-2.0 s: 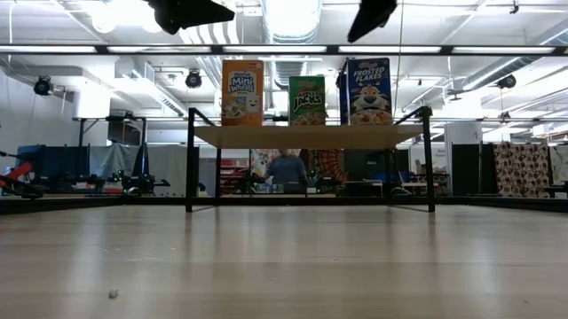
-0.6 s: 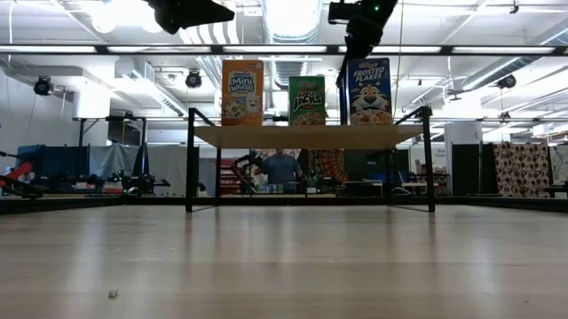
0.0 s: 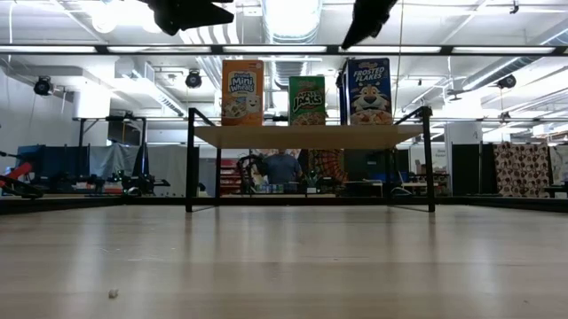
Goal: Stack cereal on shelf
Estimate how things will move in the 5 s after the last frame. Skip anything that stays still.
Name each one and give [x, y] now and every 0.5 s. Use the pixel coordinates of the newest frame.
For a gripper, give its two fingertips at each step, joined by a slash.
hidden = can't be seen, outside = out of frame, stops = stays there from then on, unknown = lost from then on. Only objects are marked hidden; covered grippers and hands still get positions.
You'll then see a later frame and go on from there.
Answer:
robot's left gripper: [229, 15]/outside [227, 13]/outside [223, 0]/outside [220, 0]/outside [146, 27]/outside [20, 28]/outside outside outside outside outside outside
robot's right gripper: [342, 51]/[342, 51] [348, 20]/[348, 20] [375, 16]/[375, 16] outside outside outside outside stops

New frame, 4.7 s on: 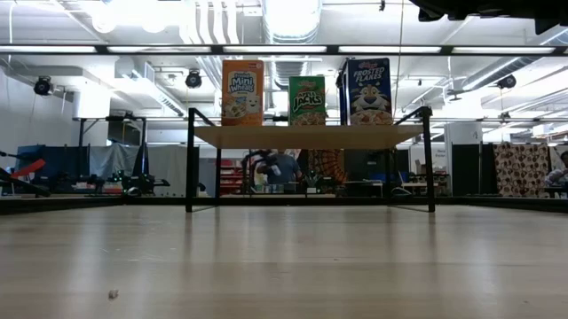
green Apple Jacks cereal box: hidden hidden [87, 31] [185, 31] [283, 31] [297, 47] [301, 57] [301, 67] [304, 74] [307, 80] [302, 89]
robot's left gripper: outside outside outside outside [270, 6]/[268, 5] [282, 29]/[281, 28] [291, 33]/[293, 32] [286, 43]/[287, 42] [289, 48]/[292, 47] [293, 59]/[295, 59] [292, 60]/[295, 60]

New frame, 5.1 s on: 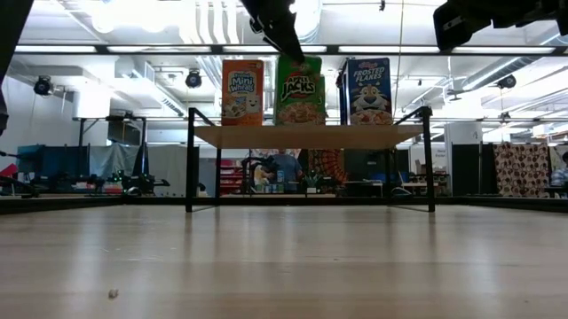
robot's left gripper: [293, 59]/[297, 59] [296, 49]/[300, 49] [292, 23]/[296, 20] outside outside outside outside outside stops
robot's right gripper: outside outside outside [401, 21]/[401, 21] [358, 27]/[358, 27] [326, 36]/[326, 36] [298, 46]/[298, 46] [287, 52]/[288, 58] [287, 66]/[287, 73] [287, 71]/[288, 76] [293, 71]/[294, 75]

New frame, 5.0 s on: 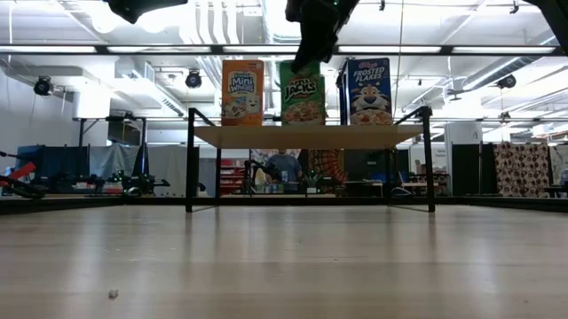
robot's left gripper: outside outside outside [176, 5]/outside [152, 15]/[140, 1] [139, 30]/[129, 16] [131, 35]/[121, 21] [133, 49]/[123, 36] [137, 77]/[127, 69] [135, 92]/[139, 84] [135, 91]/[139, 84]
robot's right gripper: [293, 71]/[294, 75] [299, 72]/[300, 76] [300, 70]/[301, 77] [307, 33]/[304, 43] [347, 24]/[339, 34] [398, 18]/[386, 28] [428, 27]/[414, 36] [452, 29]/[437, 38] [449, 70]/[436, 74] [447, 89]/[434, 93] [447, 92]/[434, 95]

